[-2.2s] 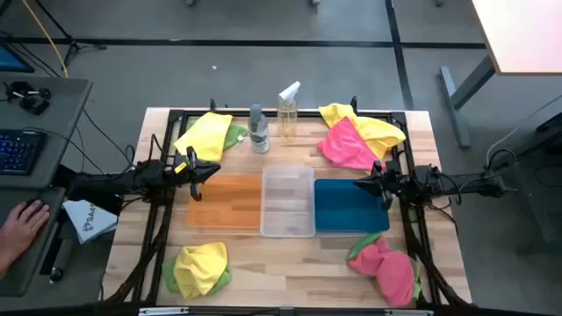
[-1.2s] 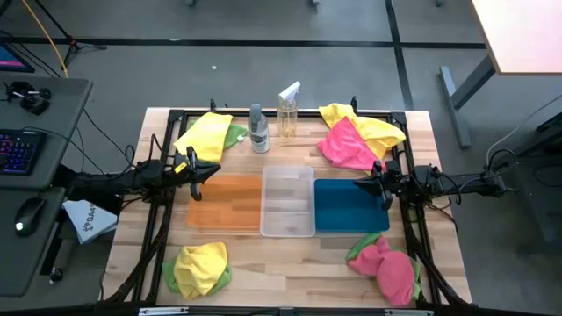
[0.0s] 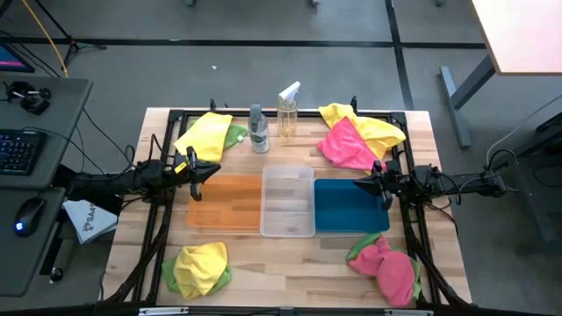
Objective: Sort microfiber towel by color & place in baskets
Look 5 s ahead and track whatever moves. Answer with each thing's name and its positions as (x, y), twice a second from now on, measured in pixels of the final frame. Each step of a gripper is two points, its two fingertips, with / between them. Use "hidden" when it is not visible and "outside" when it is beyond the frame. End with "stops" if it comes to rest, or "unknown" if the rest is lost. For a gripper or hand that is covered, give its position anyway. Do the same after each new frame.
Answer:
yellow microfiber towel: (205, 137) (205, 137) (205, 137) (205, 137) (204, 138) (204, 141) (211, 149) (218, 156) (220, 172) (221, 188) (223, 204)
robot's left gripper: (221, 167)/(221, 167) (208, 150)/(208, 150) (202, 130)/(206, 131) (199, 135)/(209, 139) (207, 137)/(216, 143) (207, 140)/(209, 142) (198, 113)/(198, 113) (204, 150)/(204, 150) (213, 187)/(213, 187) (214, 195)/(214, 195) (216, 194)/(218, 201)

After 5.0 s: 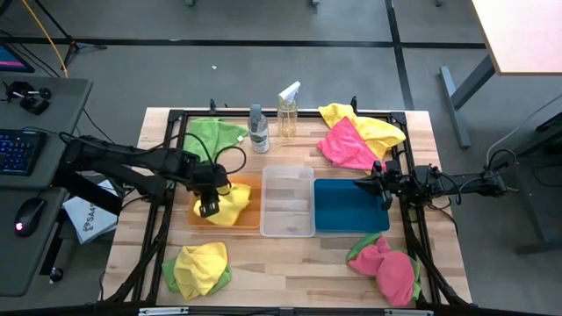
yellow microfiber towel: (200, 268) (200, 268) (200, 268) (200, 268) (205, 254) (217, 211) (226, 187) (221, 209) stops
robot's left gripper: (216, 194)/(218, 201) (201, 226)/(199, 238) (194, 255)/(187, 269) (197, 258)/(191, 271) (188, 255)/(187, 255) (217, 179)/(217, 179) (218, 190)/(218, 190) (214, 202)/(215, 204) (232, 165)/(235, 175) (236, 144)/(240, 152) (242, 130)/(243, 134)
robot's right gripper: (354, 183)/(354, 183) (354, 183)/(354, 183) (354, 183)/(354, 183) (354, 183)/(354, 183) (354, 183)/(354, 183) (354, 183)/(354, 183) (354, 183)/(354, 183) (354, 183)/(354, 183) (354, 183)/(354, 183) (371, 150)/(371, 150) (366, 118)/(366, 118)

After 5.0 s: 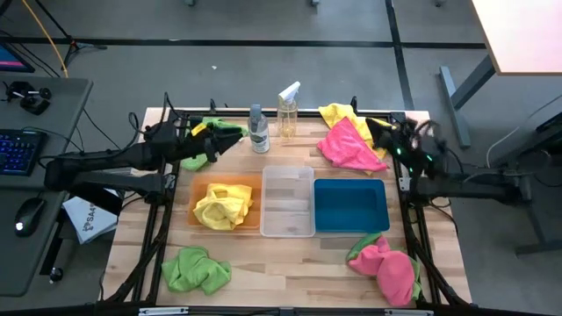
yellow microfiber towel: (364, 132) (364, 132) (364, 132) (361, 131) (366, 129) (370, 128) (328, 150) (282, 180) (295, 180) (284, 181) (265, 177)
pink microfiber towel: (349, 147) (349, 147) (349, 147) (349, 149) (352, 151) (356, 157) (355, 163) stops
robot's left gripper: (242, 130)/(243, 134) (239, 145)/(238, 150) (228, 146)/(227, 151) (227, 142)/(226, 148) (220, 122)/(218, 128) (226, 114)/(226, 121) (266, 129)/(267, 143) (286, 158)/(280, 175) (294, 168)/(284, 184) (290, 174)/(284, 184) (258, 177)/(258, 177)
robot's right gripper: (366, 118)/(366, 118) (369, 133)/(375, 134) (376, 144)/(388, 145) (376, 151)/(384, 150) (388, 138)/(388, 138) (400, 99)/(400, 99) (326, 126)/(326, 126) (301, 156)/(301, 156) (290, 157)/(290, 157) (283, 153)/(283, 153) (284, 150)/(281, 137)

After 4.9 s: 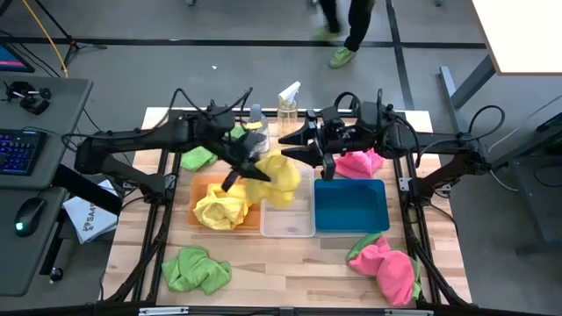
yellow microfiber towel: (275, 178) (227, 171) (227, 195) (226, 202) stops
green microfiber towel: (210, 140) (210, 140) (210, 140) (210, 140) (210, 140) (210, 140) (210, 140) (210, 142) (212, 142) (215, 144) (225, 170)
robot's left gripper: (270, 178)/(270, 178) (226, 170)/(226, 170) (226, 198)/(226, 198) (227, 205)/(227, 205) (229, 202)/(229, 205) (223, 188)/(223, 200) (202, 155)/(209, 162) (201, 147)/(210, 153) (204, 152)/(207, 155) (205, 143)/(205, 143) (216, 159)/(216, 159)
robot's right gripper: (284, 150)/(281, 141) (283, 148)/(281, 133) (286, 147)/(285, 133) (285, 144)/(285, 130) (285, 144)/(285, 131) (285, 145)/(285, 132) (285, 146)/(286, 133) (285, 146)/(286, 134) (286, 148)/(286, 136) stops

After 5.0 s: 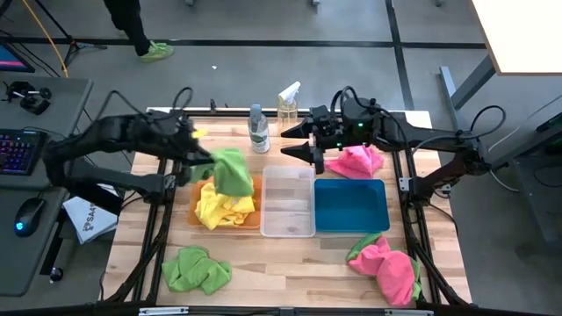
green microfiber towel: (225, 170) (250, 170) (280, 171) (328, 176) (347, 199) (360, 213) (360, 213) (358, 211) (356, 206) stops
robot's left gripper: (216, 159)/(216, 159) (259, 154)/(259, 154) (264, 151)/(264, 154) (233, 126)/(235, 133) (235, 134)/(237, 139) stops
robot's right gripper: (282, 150)/(282, 137) (268, 166)/(269, 151) (268, 165)/(268, 161) (319, 168)/(319, 168) (349, 197)/(349, 197) (352, 205)/(354, 204) (340, 182)/(351, 175) (365, 215)/(365, 214) (363, 207)/(363, 207) (359, 209)/(359, 209) (361, 167)/(363, 166)

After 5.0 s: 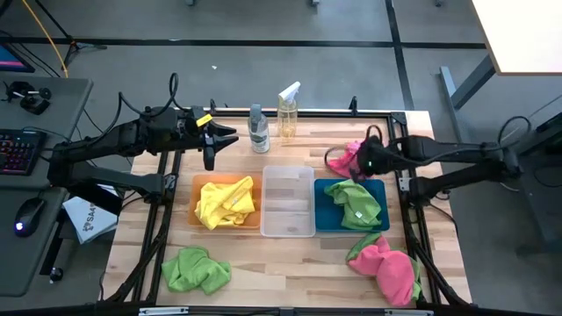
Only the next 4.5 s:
pink microfiber towel: (355, 161) (355, 161) (355, 158) (349, 149) (323, 173) (297, 198) (291, 206) (289, 211) stops
robot's left gripper: (236, 131)/(238, 137) (237, 131)/(239, 137) (237, 129)/(239, 134) (234, 112)/(237, 117) (233, 105)/(236, 112) (233, 107)/(236, 113) stops
robot's right gripper: (361, 167)/(363, 166) (353, 162)/(364, 157) (354, 167)/(360, 162) (342, 127)/(342, 127) (303, 154)/(303, 154) (292, 201)/(292, 201) (283, 201)/(288, 193) (339, 224)/(342, 214) (379, 261)/(387, 254) (382, 261)/(385, 259)

